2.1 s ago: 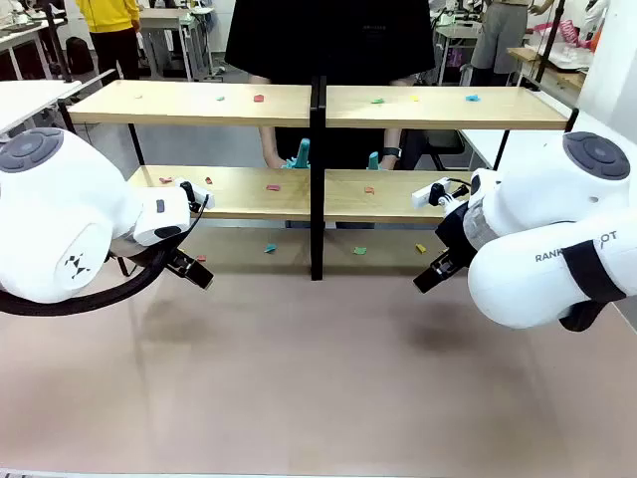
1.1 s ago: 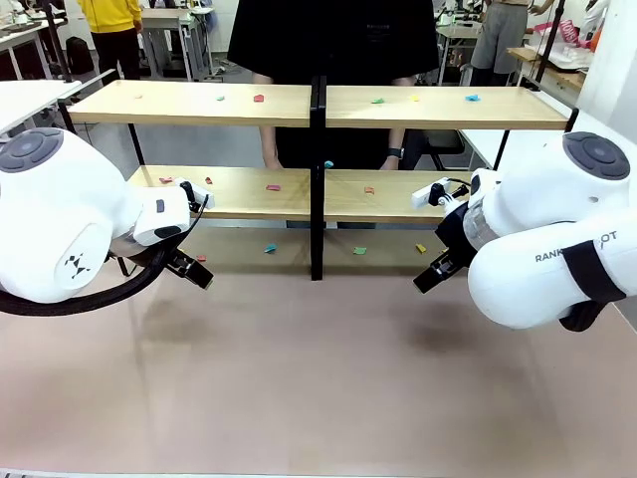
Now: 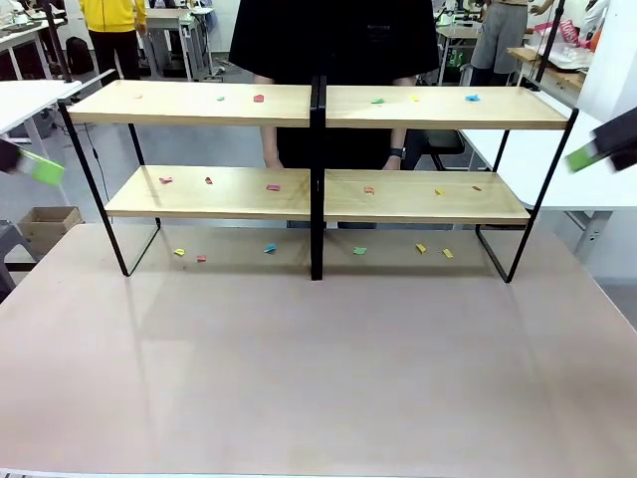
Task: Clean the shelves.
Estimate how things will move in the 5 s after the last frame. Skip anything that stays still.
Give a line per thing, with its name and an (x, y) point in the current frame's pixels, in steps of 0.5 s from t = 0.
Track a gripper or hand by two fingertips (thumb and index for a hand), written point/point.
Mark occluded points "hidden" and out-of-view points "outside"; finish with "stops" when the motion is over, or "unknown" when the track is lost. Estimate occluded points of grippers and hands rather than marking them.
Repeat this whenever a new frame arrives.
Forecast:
turquoise microfiber duster: hidden hidden hidden (376, 137) (366, 45) (377, 20) (395, 11) (426, 27) (418, 24) (415, 24) (423, 25)
hand on the right: (381, 172)/(385, 186) (384, 169)/(389, 183) (387, 165)/(392, 180) (382, 130)/(383, 145) (364, 46)/(356, 63) (379, 17)/(371, 26) (398, 6)/(389, 12) (423, 20)/(410, 32) (430, 34)/(416, 44) (430, 36)/(416, 45) (435, 36)/(421, 45)
robot's left gripper: (50, 177)/(22, 160) outside outside outside outside outside outside outside outside (4, 99)/outside (4, 99)/outside
robot's right gripper: (596, 169)/(556, 166) outside outside outside outside outside outside outside outside outside outside

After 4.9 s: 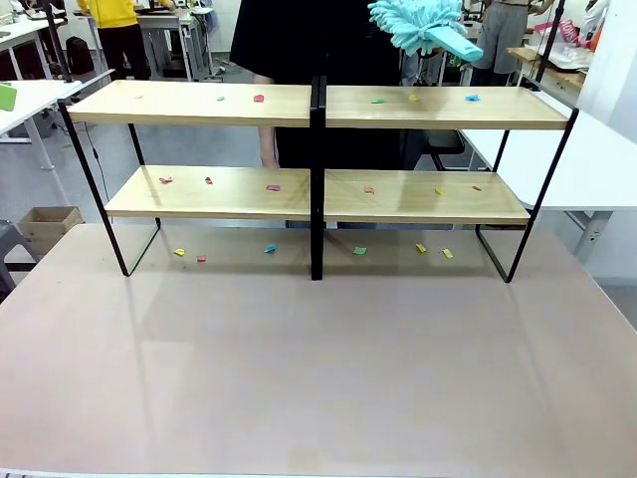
turquoise microfiber duster: (422, 26) (428, 22) (433, 20) (431, 22) (432, 22) (432, 22) (430, 21) (429, 22) (427, 22) (472, 16) (495, 11)
hand on the left: (279, 171)/(274, 186) (279, 171)/(274, 186) (279, 171)/(274, 186) (279, 171)/(274, 186) (279, 171)/(274, 186) (279, 171)/(274, 186) (280, 173)/(275, 188) (281, 173)/(276, 188) (283, 175)/(278, 190) (292, 184)/(287, 199) (292, 197)/(286, 210)
hand on the right: (434, 37)/(420, 46) (440, 34)/(426, 44) (446, 33)/(432, 42) (444, 34)/(430, 43) (444, 34)/(430, 43) (444, 34)/(430, 43) (444, 34)/(430, 43) (443, 35)/(429, 44) (441, 35)/(427, 44) (403, 122)/(397, 137) (394, 176)/(394, 191)
robot's right gripper: outside outside outside outside (598, 87)/(573, 24) (550, 87)/(535, 7) (458, 76)/(445, 1) (445, 62)/(437, 10) (435, 47)/(434, 31) (445, 45)/(443, 35) (503, 28)/(502, 16)

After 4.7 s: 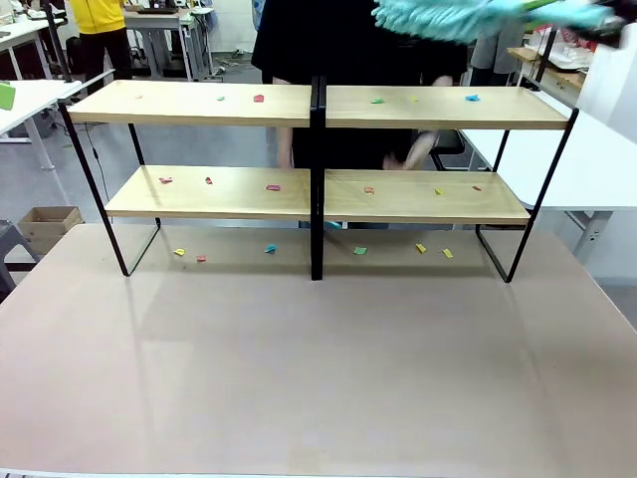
turquoise microfiber duster: (490, 14) (499, 8) (508, 3) (538, 33) (609, 98) (610, 122) (612, 146) (612, 151) (612, 151) (599, 140) (516, 120)
turquoise microfiber duster: (328, 211) (316, 213) (304, 215) (308, 202) (343, 174) (341, 149) (339, 124) (340, 142) (373, 151) (426, 155) (463, 154)
salmon paper scrap: (369, 189) (369, 189) (369, 189) (369, 189) (369, 189) (369, 189) (369, 189) (369, 189) (396, 191) hidden hidden
hand on the left: (296, 187)/(291, 202) (289, 203)/(283, 216) (283, 219)/(276, 229) (292, 201)/(286, 213) (313, 159)/(308, 172) (315, 121)/(309, 134) (318, 82)/(310, 95) (346, 82)/(339, 96) (377, 88)/(373, 102) (406, 96)/(403, 109) (421, 105)/(418, 118)
hand on the right: (388, 157)/(385, 174) (397, 188)/(400, 202) (406, 218)/(414, 229) (378, 196)/(376, 209) (336, 155)/(329, 166) (366, 163)/(365, 176) (396, 172)/(400, 185) (400, 173)/(405, 187) (401, 173)/(407, 187) (406, 173)/(411, 187) (410, 174)/(415, 188)
robot's right gripper: (493, 32)/(492, 20) (503, 27)/(502, 16) (525, 23)/(525, 10) (567, 59)/(567, 47) outside outside outside outside outside outside (635, 139)/outside

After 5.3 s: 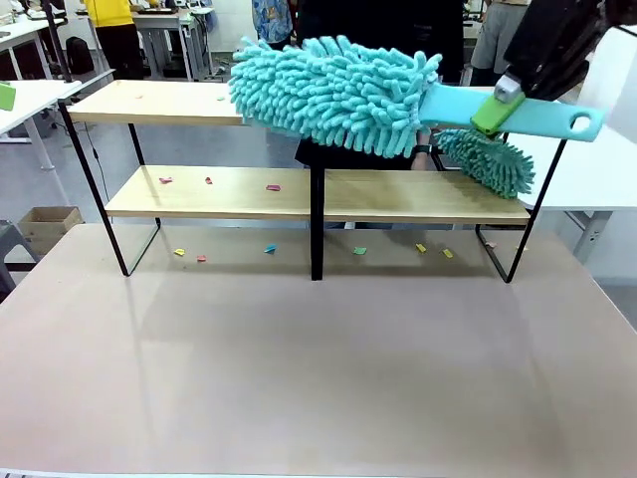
turquoise microfiber duster: (406, 104) (350, 70) (305, 76) (274, 90) (215, 90) (195, 90) (197, 86) (236, 53) (353, 18) (528, 14) (604, 27)
turquoise microfiber duster: (468, 149) (410, 129) (325, 192) (293, 210) hidden hidden hidden (318, 178) (327, 122) (337, 79) (374, 61)
peach paper scrap: (138, 97) (138, 97) (138, 97) (138, 97) (138, 97) (134, 97) (100, 188) (86, 315) stops
mint green paper scrap: (220, 99) (220, 99) (220, 99) (220, 99) (173, 99) (141, 101) (124, 202) (132, 338) stops
coral red paper scrap: hidden (259, 99) (259, 99) (240, 99) (182, 98) (149, 102) (140, 205) (157, 349) stops
blue paper scrap: hidden hidden (472, 98) (472, 98) (472, 98) (472, 98) (472, 98) (472, 98) (472, 98) (472, 98) (479, 113)
hand on the left: (418, 110)/(415, 122) (358, 108)/(356, 121) (314, 157)/(308, 170) (289, 181)/(283, 194) (283, 208)/(279, 221) (281, 213)/(278, 226) (288, 189)/(283, 201) (304, 134)/(296, 143) (316, 73)/(313, 85) (341, 35)/(349, 53) (374, 21)/(384, 40)
hand on the right: (411, 174)/(416, 188) (411, 175)/(416, 189) (408, 181)/(412, 195) (395, 180)/(398, 195) (398, 207)/(401, 220) (402, 215)/(407, 228) (402, 193)/(405, 208) (408, 185)/(410, 200) (423, 186)/(426, 200) stops
robot's right gripper: (478, 133)/(475, 128) (409, 111)/(403, 107) (322, 114)/(314, 112) (300, 131)/(292, 129) (230, 136)/(222, 135) (231, 120)/(223, 119) (252, 110)/(246, 108) (342, 55)/(340, 46) outside outside outside

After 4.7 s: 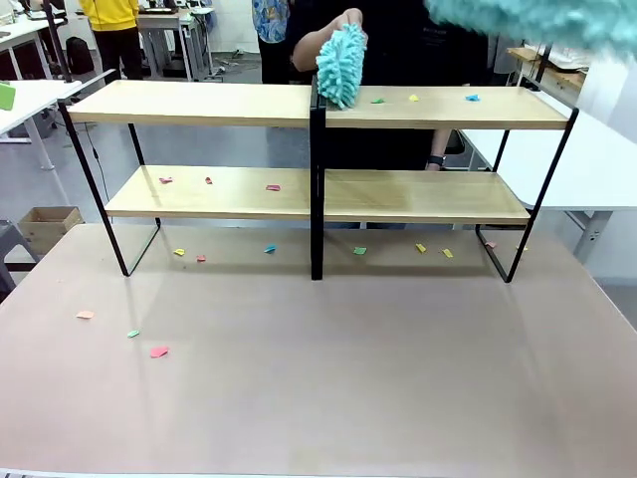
turquoise microfiber duster: (597, 12) (609, 38) (620, 64) (632, 90) (632, 90) (620, 136) (599, 250) (577, 388) (438, 303) (446, 283) (420, 275)
turquoise microfiber duster: (341, 62) (395, 61) (449, 60) (503, 60) (470, 39) (408, 104) (349, 175) (302, 209) hidden hidden (301, 209)
green paper scrap: (377, 101) hidden hidden hidden (499, 189) stops
yellow paper scrap: (413, 98) hidden hidden hidden (516, 241) (516, 241) (516, 241) (516, 241) hidden hidden hidden
blue paper scrap: (472, 98) (483, 123) (495, 148) (507, 173) (500, 181) stops
hand on the left: (350, 20)/(363, 40) (390, 21)/(397, 40) (429, 22)/(432, 41) (468, 23)/(466, 42) (434, 24)/(431, 40) (373, 92)/(369, 103) (325, 155)/(320, 165) (291, 185)/(284, 198) (286, 209)/(285, 225) (286, 214)/(282, 227) (294, 186)/(287, 198)
hand on the right: (423, 184)/(426, 198) (421, 183)/(424, 197) (419, 181)/(423, 196) (417, 179)/(421, 194) (417, 180)/(421, 195) (416, 182)/(420, 197) (410, 184)/(414, 199) (402, 186)/(406, 201) (404, 204)/(408, 219) (409, 215)/(414, 228) (415, 194)/(419, 209)
robot's right gripper: outside outside outside outside outside outside outside outside (484, 339)/(480, 336) (484, 320)/(479, 317) (451, 312)/(446, 309)

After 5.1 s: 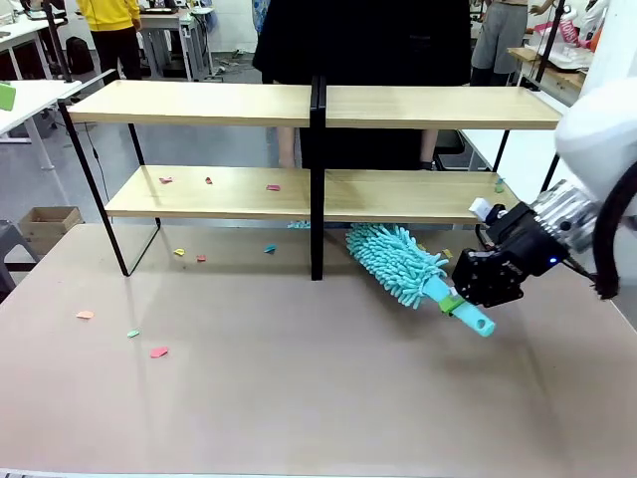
turquoise microfiber duster: (414, 275) (389, 275) (403, 272) (417, 269) (450, 262) (490, 242) (447, 252) (479, 275) (572, 309) (611, 312) (623, 310)
turquoise microfiber duster: (301, 209) (296, 194) (283, 176) (270, 158) (226, 147) (159, 144) (158, 127) (248, 108) (291, 184) hidden hidden
crumpled pink paper scrap: (165, 180) (165, 180) (165, 180) (165, 180) (165, 180) hidden (165, 235) stops
pink paper scrap: (273, 187) (273, 187) (262, 188) (251, 188) hidden hidden (131, 236) stops
yellow paper scrap: (448, 253) (448, 253) (448, 253) (448, 253) hidden hidden hidden (485, 253) hidden hidden hidden
hand on the left: (296, 179)/(289, 191) (290, 146)/(284, 162) (282, 124)/(275, 139) (274, 102)/(266, 115) (249, 87)/(239, 99) (212, 82)/(200, 92) (219, 76)/(208, 87) (241, 71)/(233, 82) (277, 146)/(270, 157) (283, 189)/(281, 204) (281, 211)/(279, 226)
hand on the right: (416, 189)/(420, 204) (426, 188)/(429, 203) (418, 186)/(421, 201) (411, 184)/(414, 199) (406, 182)/(409, 197) (406, 182)/(409, 197) (406, 183)/(409, 198) (405, 185)/(408, 200) (404, 184)/(407, 199) (401, 187)/(404, 202) (400, 201)/(404, 214)
robot's right gripper: (444, 312)/(439, 309) (414, 317)/(410, 315) (400, 327)/(396, 325) (410, 321)/(405, 319) (453, 302)/(448, 299) (494, 271)/(489, 268) (465, 274)/(460, 272) (494, 298)/(491, 295) outside outside outside

